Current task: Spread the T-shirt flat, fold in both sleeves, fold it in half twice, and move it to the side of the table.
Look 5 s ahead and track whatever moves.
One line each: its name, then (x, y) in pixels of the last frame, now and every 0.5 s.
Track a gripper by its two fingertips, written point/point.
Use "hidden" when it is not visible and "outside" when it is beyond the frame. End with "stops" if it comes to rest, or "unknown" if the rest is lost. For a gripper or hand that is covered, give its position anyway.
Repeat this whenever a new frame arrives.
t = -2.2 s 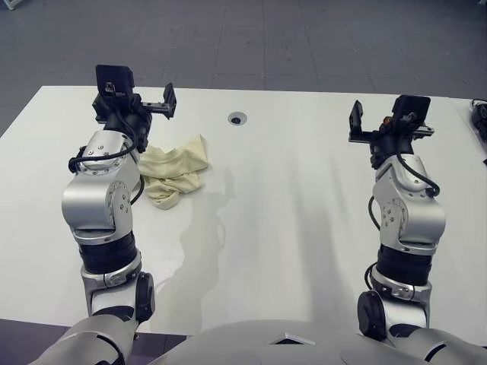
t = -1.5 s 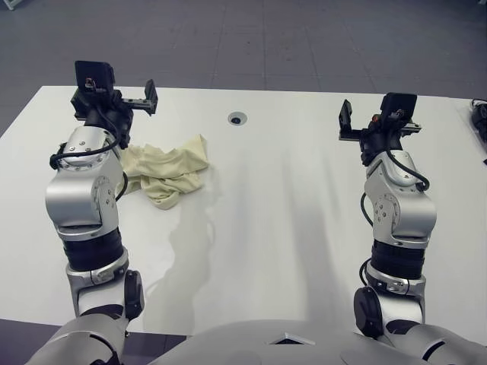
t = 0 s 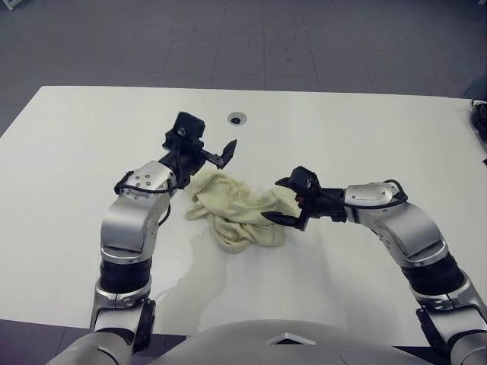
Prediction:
pale yellow T-shirt: (240, 211) (240, 211) (240, 211) (256, 216) (254, 216) (254, 216) (258, 178) (259, 101) (257, 54) (259, 101) (257, 173)
left gripper: (237, 139)/(188, 124) (231, 129)/(177, 114) (224, 120)/(168, 103) (240, 192)/(229, 154) (240, 199)/(236, 180) (237, 191)/(235, 183) (223, 127)/(221, 122) (211, 67)/(208, 62) outside (201, 77)/(200, 73) (201, 191)/(201, 187)
right gripper: (261, 214)/(275, 182) (263, 216)/(269, 198) (269, 217)/(275, 210) (298, 224)/(301, 218) (294, 223)/(298, 216) (293, 222)/(297, 215) (302, 152)/(307, 146) (313, 84)/(318, 78) outside (326, 88)/(330, 83) (327, 205)/(331, 199)

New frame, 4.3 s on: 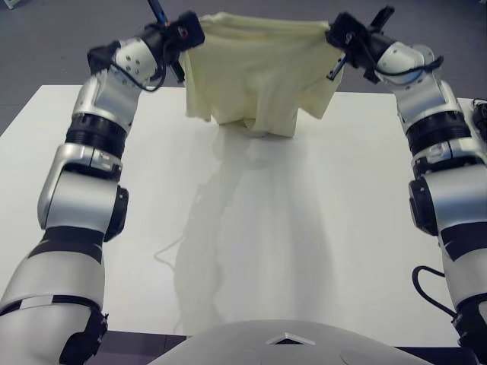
pale yellow T-shirt: (261, 71) (256, 146) (257, 213) (256, 230) (259, 239) (263, 249) (266, 256) (266, 256) (267, 253) stops
left gripper: (200, 33)/(199, 30) (202, 141)/(201, 138) (200, 265)/(200, 262) (212, 264)/(214, 243) (216, 243)/(212, 215) (220, 223)/(211, 186) (223, 204)/(211, 163) (220, 193)/(213, 164) (215, 190)/(205, 166) (216, 166)/(193, 142) (207, 173)/(185, 150)
right gripper: (326, 36)/(328, 31) (327, 166)/(333, 160) (327, 264)/(330, 257) (331, 255)/(330, 235) (326, 234)/(328, 206) (321, 214)/(327, 178) (313, 195)/(322, 155) (296, 179)/(305, 152) (310, 163)/(319, 141) (302, 163)/(319, 131) (284, 232)/(296, 192)

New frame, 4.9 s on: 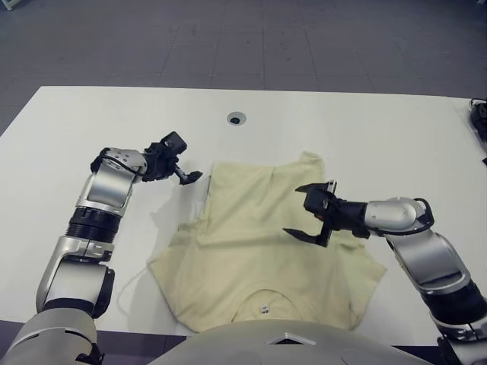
left gripper: (203, 173)/(180, 149) (218, 174)/(201, 155) (220, 165)/(213, 156) (217, 155)/(215, 151) (227, 157)/(225, 145) (231, 164)/(229, 146) (226, 171)/(227, 153) (224, 170)/(224, 159) (221, 173)/(221, 169) (222, 193)/(222, 189) (226, 192)/(226, 185)
right gripper: (282, 229)/(294, 189) (290, 242)/(300, 202) (293, 246)/(301, 205) (295, 250)/(300, 209) (291, 220)/(302, 182) (287, 206)/(301, 168) (284, 210)/(298, 173) (283, 212)/(296, 174) (283, 213)/(297, 175) (286, 215)/(299, 177) (288, 208)/(302, 171)

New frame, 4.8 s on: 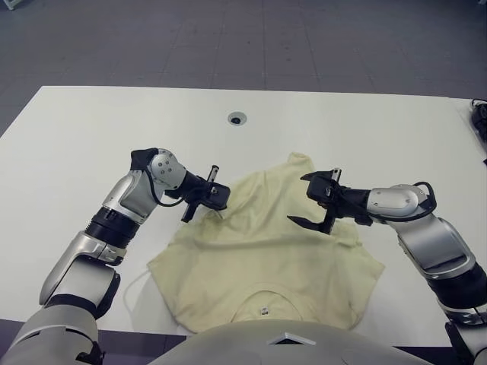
pale yellow T-shirt: (266, 255) (265, 254) (265, 254) (264, 252) (261, 246) (261, 247) stops
left gripper: (226, 208)/(227, 205) (225, 168)/(224, 154) (223, 174)/(221, 160) (221, 182)/(219, 170) (220, 174)/(220, 168) (226, 187)/(226, 183) (240, 202)/(241, 185) (241, 204)/(241, 183) (231, 201)/(229, 189) (222, 199)/(217, 195) (221, 195)/(215, 196)
right gripper: (287, 216)/(300, 179) (290, 196)/(304, 158) (289, 193)/(303, 156) (288, 196)/(302, 159) (288, 199)/(303, 162) (292, 203)/(306, 165) (291, 215)/(305, 178) (288, 221)/(302, 186) stops

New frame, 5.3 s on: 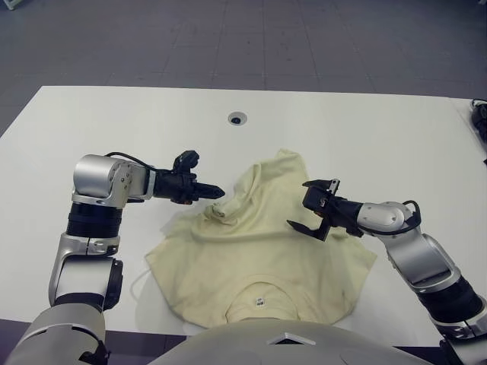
pale yellow T-shirt: (263, 250) (263, 250) (263, 250) (263, 250) (262, 249) (262, 246) (261, 244) (261, 244) (261, 244) (261, 243) (266, 260)
left gripper: (225, 193)/(218, 194) (225, 196)/(218, 197) (225, 199)/(218, 200) (225, 204)/(220, 204) (222, 196)/(220, 196) (217, 168)/(215, 168) (209, 160)/(208, 163) (206, 149)/(201, 150) (214, 152)/(202, 149) (224, 160)/(205, 153) (218, 197)/(204, 172)
right gripper: (286, 221)/(301, 185) (286, 220)/(301, 184) (286, 219)/(301, 184) (286, 219)/(301, 183) (286, 222)/(300, 186) (286, 230)/(297, 192) (287, 232)/(296, 193) (287, 232)/(296, 193) (286, 232)/(296, 193) (285, 232)/(295, 193) (288, 242)/(293, 200)

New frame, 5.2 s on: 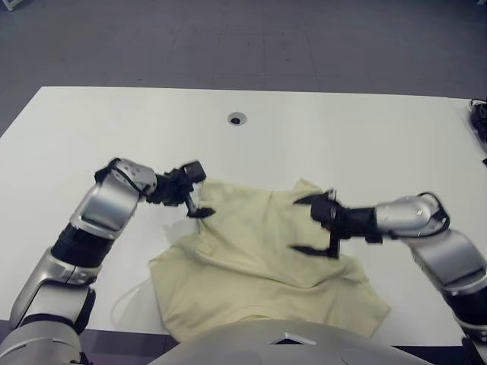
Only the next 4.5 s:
pale yellow T-shirt: (268, 267) (268, 266) (268, 266) (268, 266) (267, 262) (265, 249) (262, 252) (262, 259) stops
left gripper: (215, 211)/(204, 180) (224, 167)/(217, 168) (223, 174)/(217, 175) (222, 181)/(218, 182) (221, 178)/(218, 178) (214, 160)/(212, 159) (200, 200)/(199, 194) (200, 235)/(196, 219) (219, 225)/(211, 201) (227, 220)/(221, 201)
right gripper: (288, 246)/(292, 202) (303, 172)/(327, 144) (303, 178)/(320, 158) (302, 185)/(312, 172) (303, 184)/(307, 177) (309, 165)/(313, 161) (315, 186)/(319, 177) (319, 218)/(324, 202) (313, 223)/(320, 199) (314, 224)/(318, 206)

